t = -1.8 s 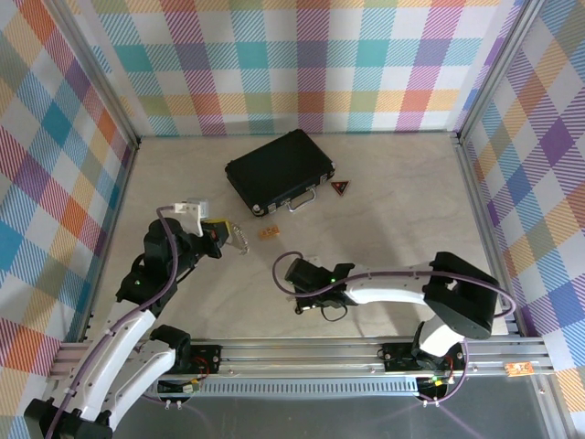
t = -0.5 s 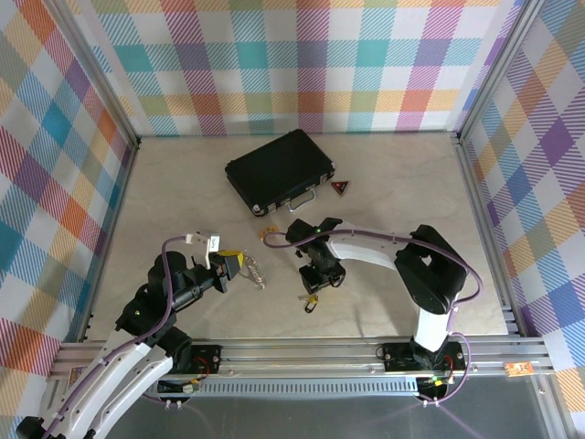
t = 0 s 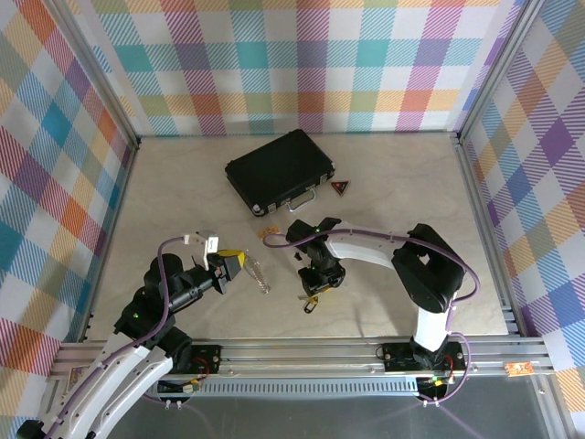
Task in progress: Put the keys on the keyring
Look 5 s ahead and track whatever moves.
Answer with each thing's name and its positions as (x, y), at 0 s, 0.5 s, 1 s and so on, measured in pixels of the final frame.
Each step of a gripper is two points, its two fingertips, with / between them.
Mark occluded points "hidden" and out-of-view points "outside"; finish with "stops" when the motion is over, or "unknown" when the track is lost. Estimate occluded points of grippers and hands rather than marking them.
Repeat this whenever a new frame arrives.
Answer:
metal keyring holder with small rings: (255, 272) (248, 264) (249, 269) (250, 273) (250, 273) (241, 266) (242, 267) (247, 273) (248, 273) (246, 271) (244, 268)
key with black tag: (309, 303) (310, 305) (313, 304) (315, 303) (320, 300) (320, 300) (320, 300) (320, 300) (320, 301) (325, 303) (329, 305)
robot's right gripper: (314, 294)/(321, 291) (319, 298)/(321, 297) (325, 294)/(325, 294) (321, 290)/(324, 290) (327, 278)/(343, 276) (309, 282)/(323, 276) (310, 289)/(321, 283) (317, 292)/(326, 288) (321, 291)/(325, 289) (326, 292)/(326, 292) (330, 292)/(330, 292)

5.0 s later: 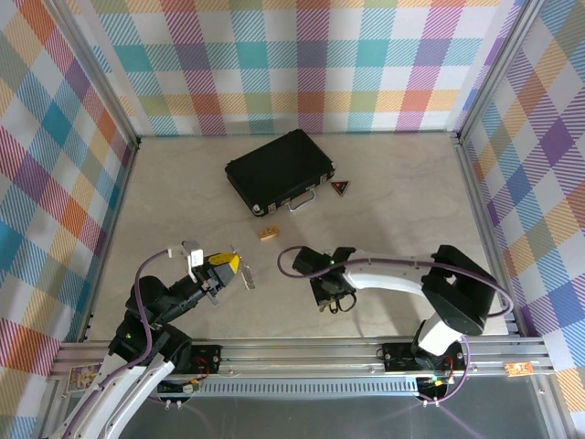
robot's right gripper: (330, 292)/(330, 292) (319, 289)/(319, 289) (317, 289)/(329, 287) (327, 276)/(339, 275) (322, 288)/(330, 289) (322, 288)/(330, 289) (321, 289)/(328, 290) (319, 289)/(325, 289) stops

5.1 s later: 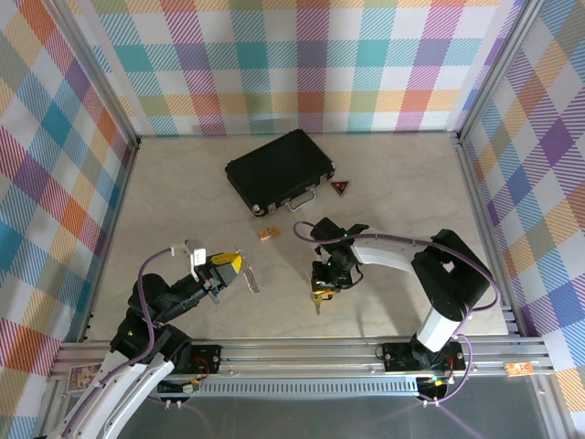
metal keyring holder with small rings: (248, 271) (248, 271) (247, 271) (246, 270) (245, 267) (246, 265) (251, 266) (257, 266) (262, 268) (268, 274) (273, 279)
key with black tag: (321, 299) (321, 300) (319, 299) (311, 295) (303, 284) (303, 275) (299, 274) (293, 275) stops
robot's left gripper: (240, 256)/(241, 256) (240, 256)/(241, 256) (242, 256)/(242, 256) (239, 255)/(239, 255) (236, 251)/(236, 251) (238, 249)/(238, 249) (244, 248)/(244, 249) (252, 246)/(252, 247) (259, 251)/(259, 251) (270, 259)/(270, 260) (274, 267)/(274, 268)
robot's right gripper: (316, 292)/(321, 292) (316, 293)/(320, 293) (317, 293)/(317, 293) (311, 287)/(311, 287) (303, 281)/(303, 281) (305, 270)/(305, 270) (301, 267)/(301, 267) (295, 268)/(295, 268) (296, 263)/(296, 263) (298, 257)/(298, 257) (292, 263)/(292, 263)

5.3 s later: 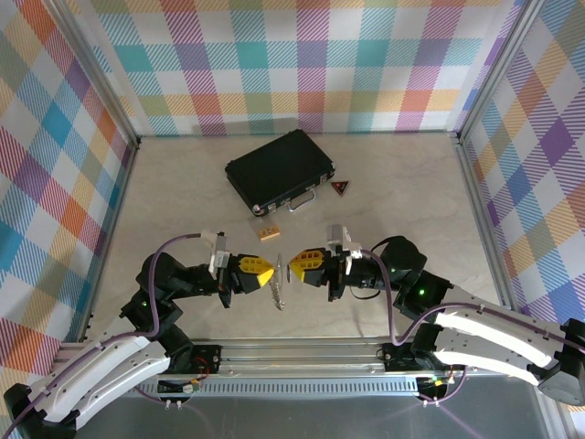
metal keyring holder with small rings: (277, 283) (277, 283) (279, 284) (279, 284) (279, 284) (280, 284) (284, 286) (287, 289) (289, 292) (290, 296) (291, 299)
key with black tag: (289, 273) (287, 273) (286, 273) (286, 274) (285, 275) (286, 276) (289, 278) (291, 280) (293, 284) (294, 287) (295, 289)
robot's left gripper: (274, 268)/(274, 269) (275, 268)/(275, 269) (276, 269)/(276, 270) (276, 269)/(276, 270) (276, 269)/(276, 269) (279, 269)/(279, 270) (284, 269)/(284, 269) (287, 273)/(287, 274) (288, 278)/(288, 278) (289, 281)/(289, 282) (289, 284)/(289, 284)
robot's right gripper: (291, 265)/(291, 265) (289, 266)/(289, 266) (288, 267)/(288, 267) (288, 267)/(288, 267) (287, 267)/(287, 267) (287, 268)/(287, 268) (289, 268)/(289, 268) (292, 273)/(292, 273) (294, 277)/(294, 277) (295, 281)/(295, 281) (296, 284)/(296, 284)

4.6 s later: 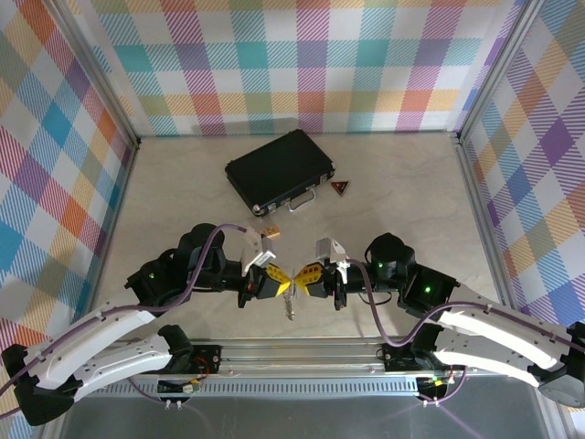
robot's right gripper: (296, 282)/(296, 282) (296, 285)/(296, 285) (297, 288)/(297, 288) (297, 291)/(297, 291) (299, 291)/(299, 291) (301, 289)/(301, 286) (304, 292)/(305, 282) (300, 278)/(301, 267) (294, 279)/(296, 267) (291, 278)/(293, 265) (288, 278)/(289, 270)

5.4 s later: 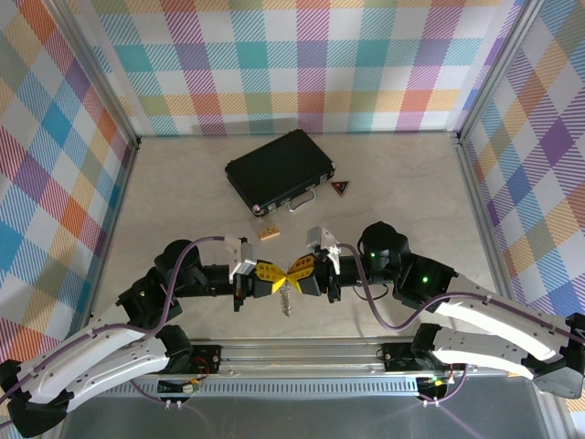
metal keyring holder with small rings: (286, 292) (287, 293) (289, 294) (289, 294) (289, 294) (290, 294) (293, 298) (299, 301) (301, 302) (302, 305) (304, 306)
key with black tag: (289, 284) (290, 287) (292, 290) (292, 291) (293, 292) (294, 294) (299, 290) (303, 294) (306, 299) stops
robot's left gripper: (285, 276)/(285, 277) (286, 278)/(286, 279) (288, 280)/(288, 280) (290, 277)/(290, 278) (291, 279)/(291, 280) (292, 282)/(291, 283) (289, 272)/(290, 285) (293, 279)/(295, 292) (300, 284)/(300, 291) (302, 286)/(302, 292) (302, 290)/(302, 291)
robot's right gripper: (288, 278)/(289, 274) (292, 284)/(292, 279) (296, 285)/(296, 273) (295, 282)/(295, 277) (294, 288)/(294, 280) (295, 284)/(295, 284) (299, 284)/(299, 284) (304, 284)/(304, 284) (306, 293)/(306, 293) stops

